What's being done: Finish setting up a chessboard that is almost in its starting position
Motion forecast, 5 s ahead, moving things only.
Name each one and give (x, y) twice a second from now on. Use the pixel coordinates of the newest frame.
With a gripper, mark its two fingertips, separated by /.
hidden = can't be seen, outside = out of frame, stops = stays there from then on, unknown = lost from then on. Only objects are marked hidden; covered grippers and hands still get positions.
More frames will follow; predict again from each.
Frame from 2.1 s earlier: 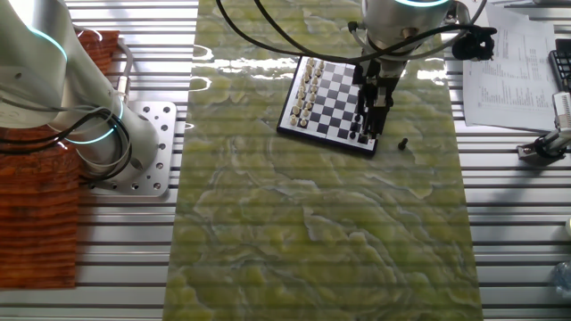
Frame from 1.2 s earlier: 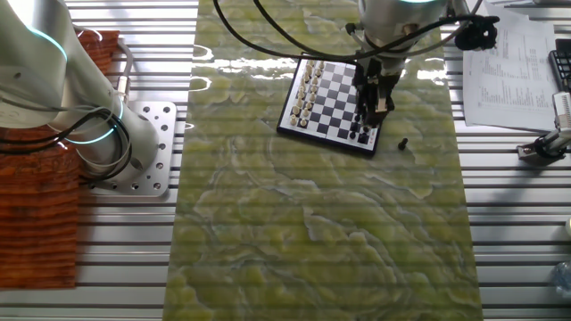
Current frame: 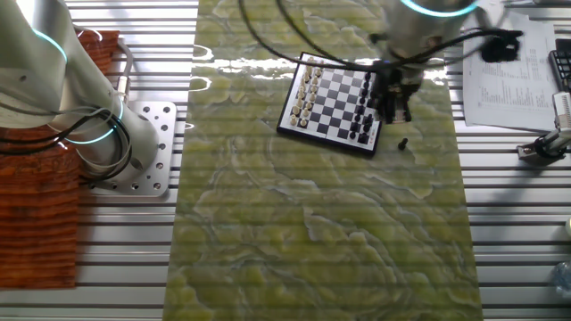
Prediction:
gripper: (380, 117)/(380, 117) (401, 122)/(401, 122) (405, 128)/(405, 128) (420, 131)/(420, 131) (419, 130)/(419, 130) (419, 136)/(419, 136) (415, 132)/(417, 139) (409, 135)/(413, 144) (407, 135)/(409, 143) stops

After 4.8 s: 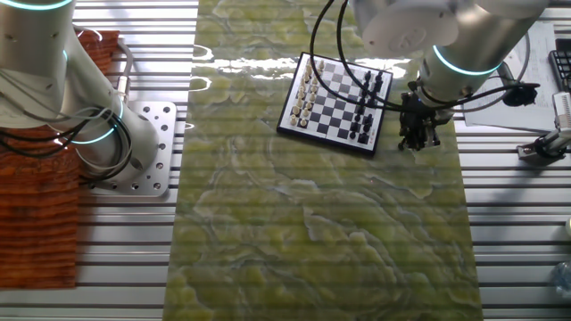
black chess piece: (402, 144) (403, 141) (404, 138) (404, 135) (395, 119) (383, 103) (379, 104) (375, 105) stops
gripper: (404, 137)/(407, 145) (402, 137)/(405, 145) (403, 139)/(404, 142) (405, 131)/(406, 134) (392, 111)/(392, 114) (382, 98)/(383, 101) (377, 104)/(378, 106) stops

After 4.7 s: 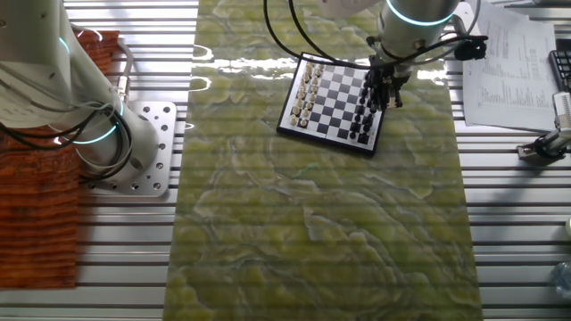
gripper: (373, 104)/(374, 107) (373, 105)/(374, 108) (373, 105)/(374, 108) (372, 106)/(373, 109) (372, 106)/(373, 108) (372, 106)/(373, 108) (372, 103)/(373, 111) (373, 101)/(374, 108) (378, 97)/(380, 105) (392, 120)/(392, 120) (398, 148)/(398, 148)

